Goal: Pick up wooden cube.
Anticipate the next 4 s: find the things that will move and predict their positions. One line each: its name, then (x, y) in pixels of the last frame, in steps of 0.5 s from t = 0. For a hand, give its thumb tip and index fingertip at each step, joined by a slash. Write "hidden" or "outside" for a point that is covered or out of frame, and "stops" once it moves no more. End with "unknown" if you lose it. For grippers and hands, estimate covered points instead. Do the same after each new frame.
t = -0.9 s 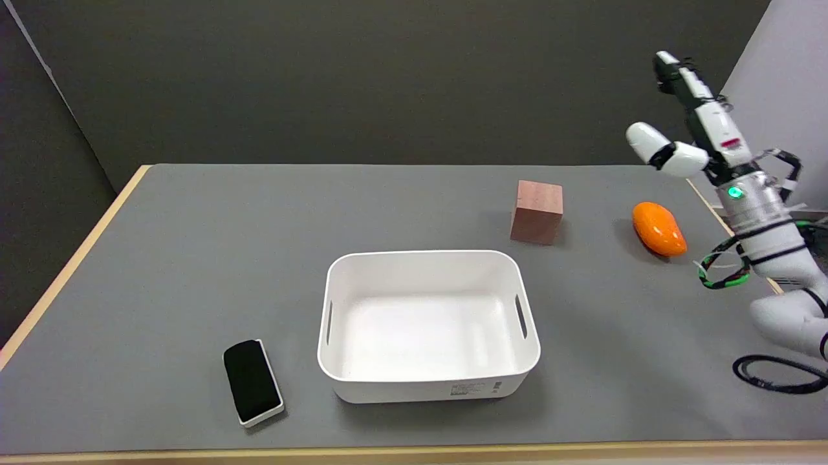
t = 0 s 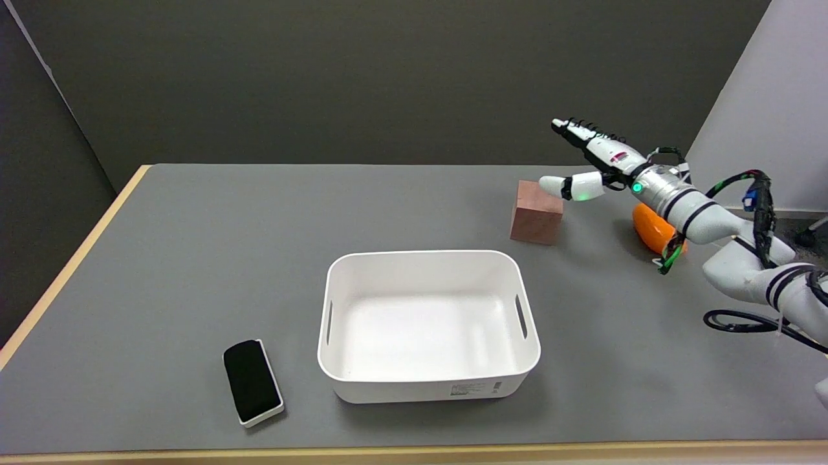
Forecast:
wooden cube: (537, 212) (537, 212) (537, 212) (537, 212) (537, 212) (532, 217) (523, 225) (532, 182) (540, 149)
white robot hand: (542, 182)/(554, 123) (536, 192)/(547, 135) (530, 201)/(541, 147) (524, 211)/(534, 160) (521, 221)/(527, 172) (518, 232)/(521, 180) (515, 242)/(516, 186) (521, 202)/(524, 142) (525, 171)/(530, 107)

